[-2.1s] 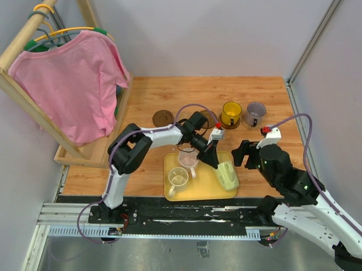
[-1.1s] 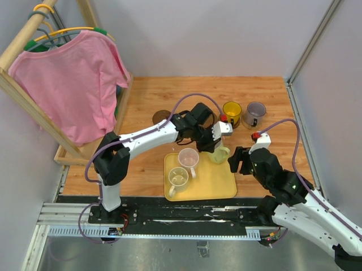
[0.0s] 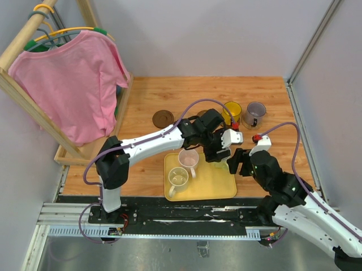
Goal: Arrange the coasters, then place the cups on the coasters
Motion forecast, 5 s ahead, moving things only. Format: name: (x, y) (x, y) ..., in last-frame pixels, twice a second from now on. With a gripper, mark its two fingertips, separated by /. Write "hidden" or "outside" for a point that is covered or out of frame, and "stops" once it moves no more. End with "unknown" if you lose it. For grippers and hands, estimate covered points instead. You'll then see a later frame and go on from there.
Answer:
light green mug: (219, 156) (219, 156) (219, 156) (219, 156) (219, 154) (219, 154) (217, 140) (212, 123) (209, 114) (206, 112) (206, 112)
robot's left gripper: (219, 148)/(221, 162) (205, 133)/(211, 149) (169, 141)/(180, 146) (164, 147)/(175, 150) (164, 154)/(175, 156) (164, 156)/(173, 158) (162, 156)/(171, 158) (161, 163)/(170, 164) (161, 157)/(170, 158) (160, 153)/(169, 153) (161, 151)/(169, 151)
robot's right gripper: (228, 160)/(244, 160) (226, 164)/(242, 162) (221, 164)/(236, 160) (219, 164)/(232, 161) (222, 165)/(226, 164) (222, 164)/(225, 164) (220, 151)/(223, 150) (213, 132)/(216, 131) (208, 122)/(211, 121) stops

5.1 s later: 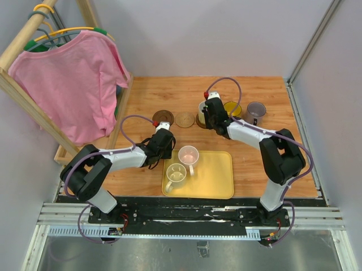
robot's left gripper: (162, 151)/(169, 152) (162, 151)/(169, 152) (162, 151)/(169, 152) (162, 152)/(169, 153) (162, 152)/(168, 153) (166, 155)/(166, 155) (163, 159)/(164, 159) (163, 159)/(163, 159) (161, 160)/(163, 160) (161, 160)/(163, 160) (152, 160)/(165, 161)
robot's right gripper: (207, 121)/(210, 121) (207, 120)/(209, 119) (207, 120)/(210, 120) (205, 120)/(213, 119) (203, 122)/(217, 121) (215, 122)/(233, 123) (226, 137)/(240, 137) (229, 162)/(238, 162) (229, 164)/(230, 164) (230, 174)/(231, 174) (225, 167)/(235, 167)

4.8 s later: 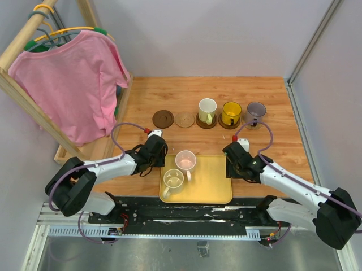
pink mug: (186, 163) (186, 163) (186, 163) hidden hidden hidden (183, 150) (182, 113) hidden hidden hidden
robot's left gripper: (157, 160)/(164, 160) (147, 153)/(163, 153) (143, 152)/(159, 151) (142, 154)/(159, 152) (142, 156)/(158, 155) (143, 157)/(159, 156) (144, 156)/(160, 156) (141, 150)/(156, 149) (144, 151)/(159, 151) (145, 154)/(160, 155) (146, 154)/(161, 155)
robot's right gripper: (229, 173)/(238, 173) (209, 169)/(225, 165) (194, 171)/(213, 165) (186, 172)/(200, 166) (182, 176)/(193, 171) (186, 177)/(189, 177) (189, 163)/(191, 162) (182, 126)/(184, 126) (184, 120)/(187, 120) (184, 123)/(187, 123) (181, 125)/(184, 125)

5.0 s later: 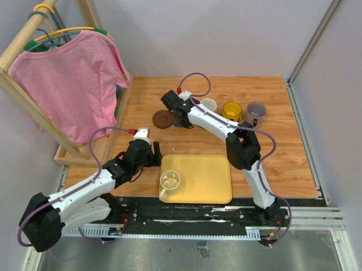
robot's left gripper: (146, 154)/(161, 155) (147, 155)/(161, 155) (147, 155)/(161, 155) (147, 155)/(162, 155) (147, 155)/(162, 155) (147, 155)/(162, 155) (147, 152)/(164, 153) (150, 154)/(167, 157) (157, 167)/(175, 174) (154, 182)/(173, 188) (154, 189)/(170, 193)
robot's right gripper: (181, 126)/(184, 126) (182, 126)/(185, 126) (183, 125)/(185, 125) (185, 126)/(187, 126) (183, 126)/(187, 127) (178, 125)/(189, 126) (179, 129)/(197, 130) (181, 124)/(202, 123) (214, 121)/(237, 123) (224, 122)/(247, 125) (224, 124)/(247, 127)

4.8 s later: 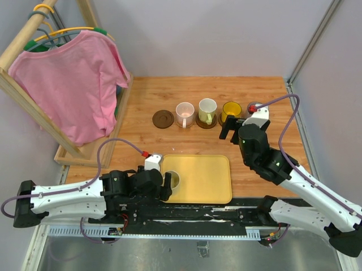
cream mug: (170, 183) (170, 183) (169, 181) (168, 175) (163, 145) (157, 123) (161, 115) stops
robot's left gripper: (153, 186)/(172, 191) (157, 191)/(169, 195) (165, 192)/(167, 193) (164, 186)/(166, 187) (161, 156)/(164, 157) (154, 134)/(156, 134) (160, 118)/(162, 119) (162, 119)/(164, 119) (160, 121)/(163, 121) (161, 121)/(163, 121) (158, 121)/(166, 121)
robot's right gripper: (224, 123)/(247, 126) (224, 124)/(247, 127) (223, 126)/(246, 129) (226, 129)/(249, 132) (237, 136)/(261, 140) (250, 134)/(273, 141) (252, 132)/(274, 139) (249, 133)/(271, 139) (246, 134)/(268, 140) (244, 135)/(265, 140) (242, 135)/(264, 141)

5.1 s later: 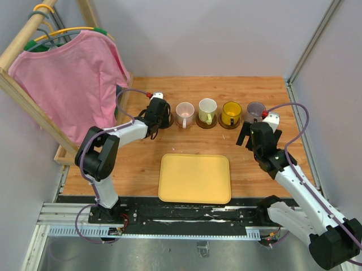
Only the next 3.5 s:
robot's left gripper: (157, 121)/(166, 121) (155, 122)/(164, 121) (153, 125)/(161, 125) (152, 125)/(162, 125) (141, 126)/(155, 124) (126, 137)/(144, 131) (117, 147)/(135, 138) (114, 151)/(131, 141)
robot's right gripper: (242, 136)/(264, 141) (242, 136)/(264, 142) (242, 136)/(263, 142) (242, 136)/(263, 142) (261, 134)/(282, 144) (275, 138)/(295, 151) (272, 140)/(292, 153) (270, 141)/(290, 153)

